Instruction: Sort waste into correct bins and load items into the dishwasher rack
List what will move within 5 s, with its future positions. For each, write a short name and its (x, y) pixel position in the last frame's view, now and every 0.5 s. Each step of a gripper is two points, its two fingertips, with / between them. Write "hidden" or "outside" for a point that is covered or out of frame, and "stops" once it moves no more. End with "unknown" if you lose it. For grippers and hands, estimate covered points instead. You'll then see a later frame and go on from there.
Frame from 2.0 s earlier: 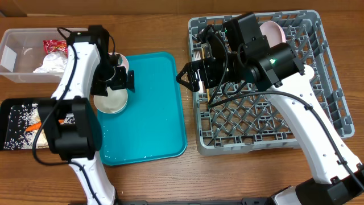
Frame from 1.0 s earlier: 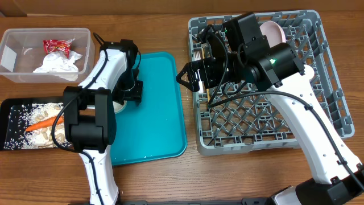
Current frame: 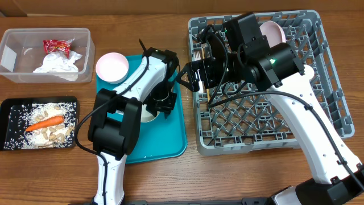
white bowl: (143, 106) (144, 106) (144, 106) (144, 106) (145, 106) (149, 107) (170, 98) (215, 73) (260, 66) (287, 77) (308, 87)
robot's left gripper: (156, 116)/(165, 117) (134, 87)/(163, 85) (59, 102)/(83, 78) (45, 107)/(70, 84) stops
robot's right gripper: (178, 80)/(202, 72) (178, 80)/(202, 72) (178, 80)/(201, 73) (151, 98)/(176, 88) (151, 106)/(175, 98) (164, 105)/(168, 104) (174, 94)/(174, 94) (237, 64)/(238, 64) (314, 75)/(314, 75) (319, 102)/(319, 102) (319, 105)/(319, 105)

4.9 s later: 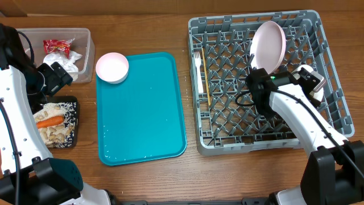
white bowl: (308, 87) (305, 90) (302, 94) (303, 97) (304, 98) (301, 99) (301, 101) (302, 100) (303, 99) (298, 101) (296, 102)
robot's right gripper: (319, 105)/(319, 105) (319, 113)/(319, 113) (306, 110)/(306, 110) (319, 112)/(319, 112) (310, 112)/(310, 113) (314, 115)/(314, 115) (312, 115)/(312, 115) (306, 110)/(319, 119) (286, 99)/(311, 117) (252, 98)/(279, 103) (265, 94)/(286, 96)

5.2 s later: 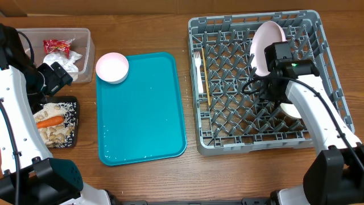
white bowl: (296, 102) (296, 101) (276, 97) (241, 92) (224, 89) (228, 89) (232, 89) (240, 89) (246, 94) (250, 102) (252, 105)
robot's right gripper: (267, 95)/(283, 97) (278, 96)/(278, 96) (265, 84)/(265, 84) (231, 81)/(231, 81) (223, 88)/(223, 88) (242, 85)/(242, 85) (239, 82)/(239, 82) (247, 85)/(247, 85) (256, 90)/(256, 91) (284, 90)/(288, 93) (271, 86)/(281, 91)

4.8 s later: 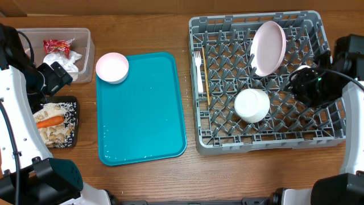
robot's left gripper: (43, 107)/(69, 84) (43, 107)/(69, 84) (43, 107)/(69, 84) (43, 107)/(69, 84) (43, 107)/(69, 84) (43, 107)/(69, 84) (41, 100)/(66, 77) (73, 83)/(92, 60) (110, 49)/(133, 44) (115, 46)/(115, 46) (117, 59)/(117, 59)
robot's right gripper: (284, 90)/(294, 96) (255, 90)/(259, 92) (260, 95)/(263, 96) (267, 100)/(268, 100) (222, 70)/(242, 79) (233, 84)/(259, 96) (252, 86)/(282, 101) stops

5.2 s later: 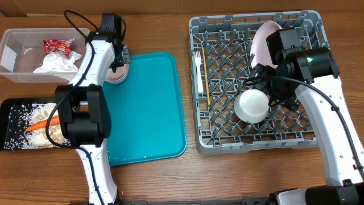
pink bowl: (112, 68) (112, 68) (121, 75) (149, 93) (153, 94) stops
robot's left gripper: (116, 62)/(116, 62) (119, 70)/(119, 70) (133, 81)/(133, 81) (162, 98)/(162, 98) (155, 74)/(155, 74) (72, 80)/(101, 67) (50, 94)/(74, 73) (41, 100)/(62, 76) stops
robot's right gripper: (253, 86)/(283, 101) (253, 86)/(283, 101) (253, 86)/(283, 101) (253, 86)/(283, 101) (253, 86)/(283, 101) (252, 81)/(281, 96) (208, 85)/(236, 89) (155, 96)/(181, 82) (139, 117)/(156, 94) (137, 113)/(152, 94) (143, 112)/(151, 101)

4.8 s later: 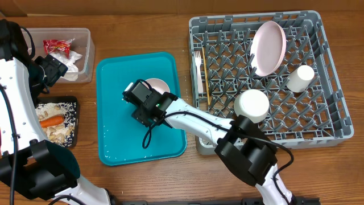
pink bowl: (153, 94) (153, 94) (159, 96) (196, 75) (233, 54) (266, 62) (294, 87) (284, 95) (280, 95) stops
robot's right gripper: (142, 114)/(153, 100) (145, 109)/(149, 104) (146, 105)/(147, 104) (171, 64)/(172, 64) (229, 33)/(229, 33) (264, 53)/(264, 53) (298, 78)/(298, 78) (287, 90)/(287, 90) (288, 87)/(288, 87) (282, 90)/(282, 91) (287, 88)/(287, 89)

